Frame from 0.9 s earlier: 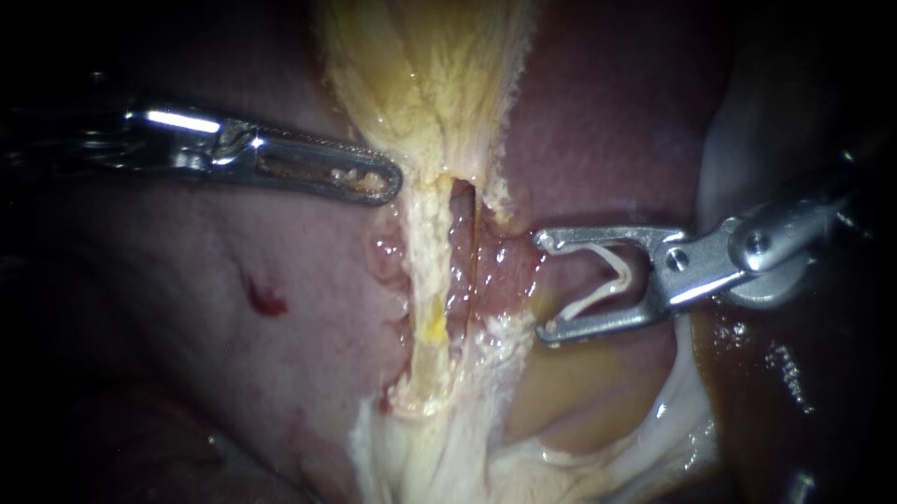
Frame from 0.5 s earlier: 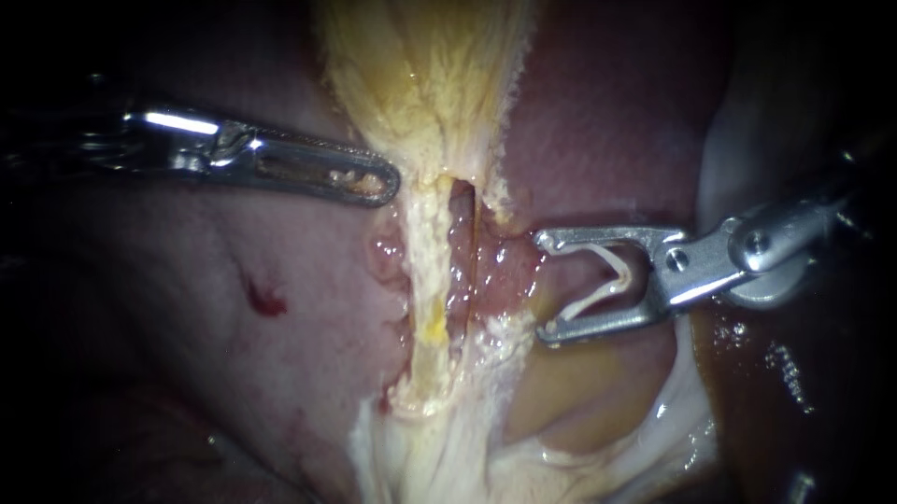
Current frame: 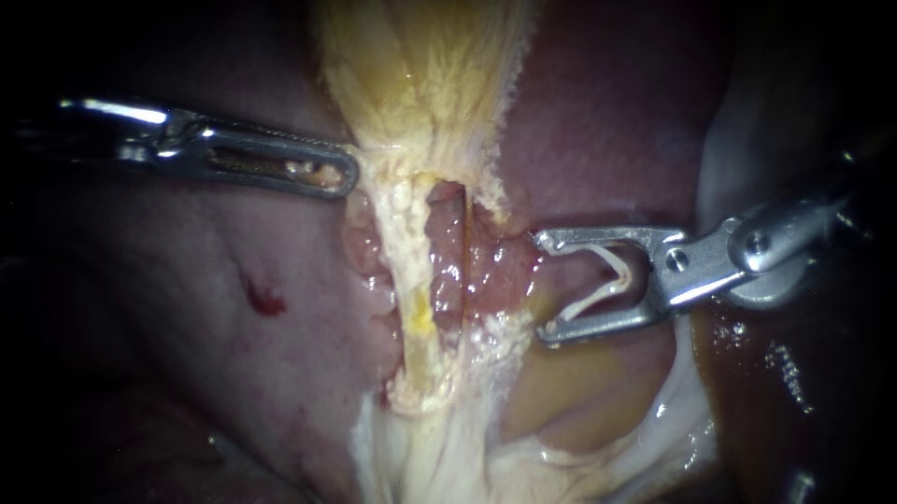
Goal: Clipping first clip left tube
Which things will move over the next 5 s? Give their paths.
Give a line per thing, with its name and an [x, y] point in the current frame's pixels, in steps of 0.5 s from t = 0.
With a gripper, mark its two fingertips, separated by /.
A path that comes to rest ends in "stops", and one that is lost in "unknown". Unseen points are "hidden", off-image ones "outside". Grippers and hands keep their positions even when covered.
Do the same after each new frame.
white surgical clip: [594, 281] [594, 281] [532, 290] [487, 302] [472, 311] [461, 313] [438, 324] [407, 339] [406, 355] [390, 352] [390, 349]
thick whitish tube (cystic duct): [412, 283] [401, 280] [401, 280] [401, 280] [401, 280] [401, 280] [401, 280] [394, 280] [392, 284] stops
left gripper: [357, 167]/[355, 179] [339, 146]/[336, 158] [340, 146]/[337, 158] [341, 147]/[338, 159] [341, 149]/[338, 162] [341, 151]/[339, 163] [346, 149]/[343, 162] [349, 143]/[346, 155] stops
right gripper: [535, 239]/[538, 335] [535, 239]/[538, 335] [478, 251]/[473, 342] [435, 266]/[429, 352] [423, 279]/[421, 361] [416, 281]/[412, 361] [399, 293]/[388, 376] [357, 311]/[359, 390] [350, 330]/[360, 410] [332, 327]/[343, 405] [332, 323]/[343, 402]

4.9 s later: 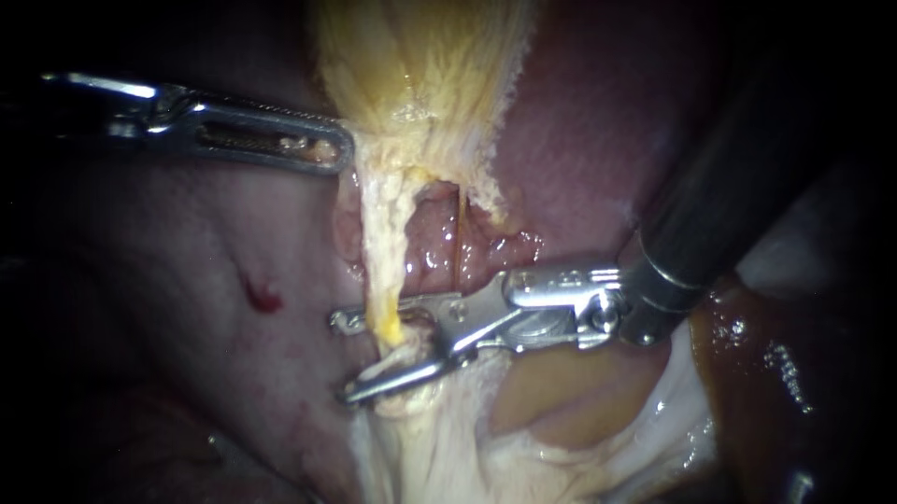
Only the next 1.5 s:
white surgical clip: [388, 344] [395, 365] [395, 361] [394, 357]
right gripper: [331, 319]/[341, 398] [336, 340]/[350, 419] [336, 337]/[350, 411] [335, 335]/[349, 403]

